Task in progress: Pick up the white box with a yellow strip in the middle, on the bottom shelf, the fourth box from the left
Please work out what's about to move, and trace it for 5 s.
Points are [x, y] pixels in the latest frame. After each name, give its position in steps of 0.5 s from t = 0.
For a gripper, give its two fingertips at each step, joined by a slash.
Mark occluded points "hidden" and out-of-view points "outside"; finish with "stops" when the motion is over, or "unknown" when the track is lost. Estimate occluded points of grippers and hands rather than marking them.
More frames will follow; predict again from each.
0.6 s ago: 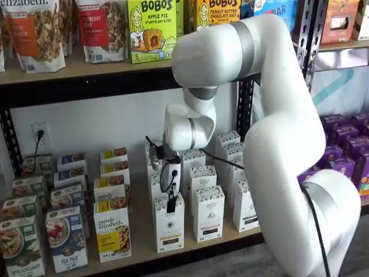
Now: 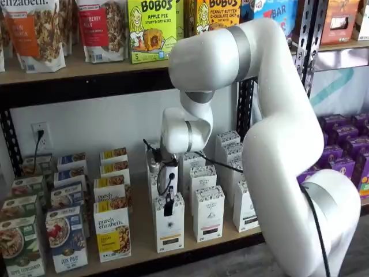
gripper: [168, 213]/[163, 195] [169, 212]/[164, 194] [170, 211]/[165, 194] [171, 210]/[166, 194] [172, 211]/[167, 195] [172, 213]/[167, 197] [172, 216]/[167, 200] [172, 217]/[167, 201] [171, 217]/[167, 203] stops

